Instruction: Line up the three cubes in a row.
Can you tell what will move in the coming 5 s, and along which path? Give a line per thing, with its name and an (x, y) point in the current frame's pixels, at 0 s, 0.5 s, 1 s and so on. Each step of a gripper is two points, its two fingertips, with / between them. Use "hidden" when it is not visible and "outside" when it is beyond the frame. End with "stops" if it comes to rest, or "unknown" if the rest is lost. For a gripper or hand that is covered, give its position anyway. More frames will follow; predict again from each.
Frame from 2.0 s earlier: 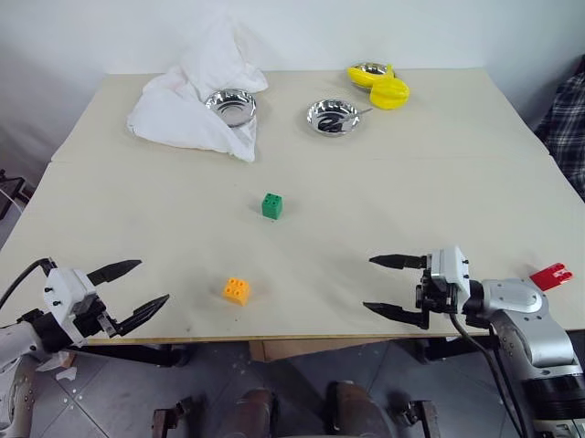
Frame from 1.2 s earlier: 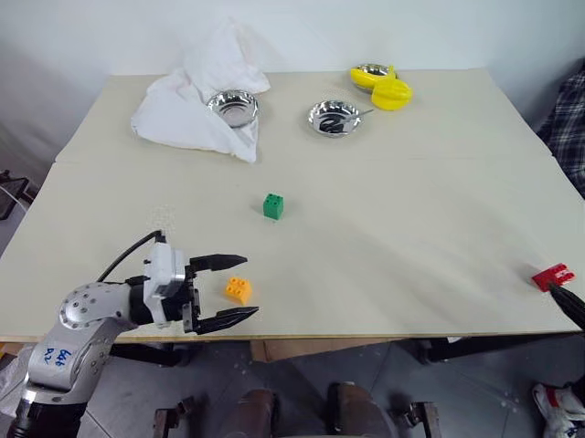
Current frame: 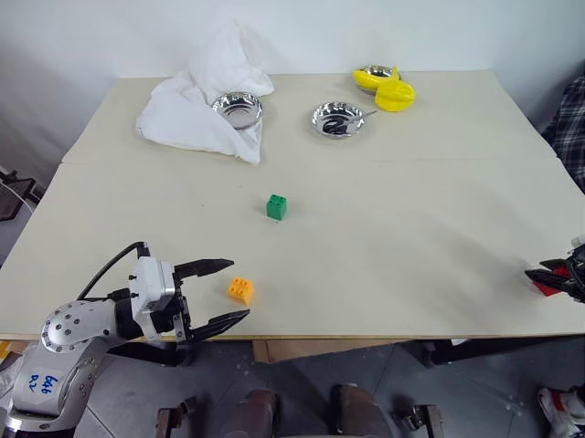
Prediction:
red toy cube: (554, 281) (440, 247) (396, 257) (392, 262) (389, 261) (390, 261) (391, 260) (389, 259) (394, 259) stops
green toy cube: (276, 207) (267, 208) (274, 207) (274, 207) (271, 207) (272, 207) (273, 206) (271, 206) (277, 204) (275, 203) (319, 246)
left gripper: (234, 262)/(250, 310) (219, 259)/(234, 304) (211, 263)/(226, 308) (210, 263)/(226, 308) (208, 259)/(225, 305) (176, 257)/(201, 293) (157, 253)/(187, 283) (245, 200)/(261, 210) (269, 196)/(289, 205) (271, 200)/(286, 209) (323, 236)/(325, 259)
right gripper: (538, 263)/(524, 271) (417, 232)/(413, 249) (372, 251)/(375, 269) (366, 246)/(371, 273) (360, 225)/(367, 267) (403, 213)/(400, 257) (446, 215)/(436, 258) (426, 218)/(419, 263) (421, 225)/(414, 270) (420, 227)/(412, 273) (466, 249)/(458, 295)

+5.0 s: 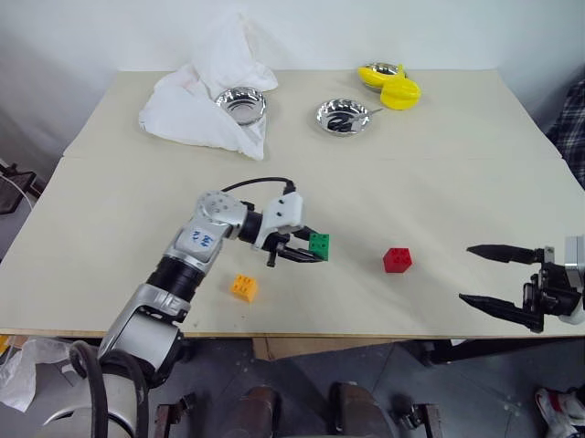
green toy cube: (319, 246) (335, 256) (337, 258) (328, 257) stops
orange toy cube: (244, 287) (246, 287) (246, 287) (239, 289) (244, 288) (242, 288) (240, 288) (244, 279) (263, 260) (273, 256) (276, 256)
left gripper: (323, 236)/(325, 259) (336, 247)/(338, 268) (346, 233)/(346, 270) (254, 185)/(257, 229) (99, 296)/(128, 326) (144, 301)/(170, 326) (194, 290)/(216, 308) (240, 273)/(260, 287) (264, 250)/(273, 271) (274, 245)/(280, 269) (256, 246)/(258, 278)
right gripper: (466, 249)/(458, 295) (465, 252)/(455, 299) (456, 251)/(446, 298) (430, 238)/(424, 285) (403, 233)/(407, 284) (403, 244)/(407, 296) (406, 256)/(410, 309) (409, 266)/(413, 319) (435, 266)/(436, 319) (436, 268)/(437, 322) (436, 263)/(436, 317)

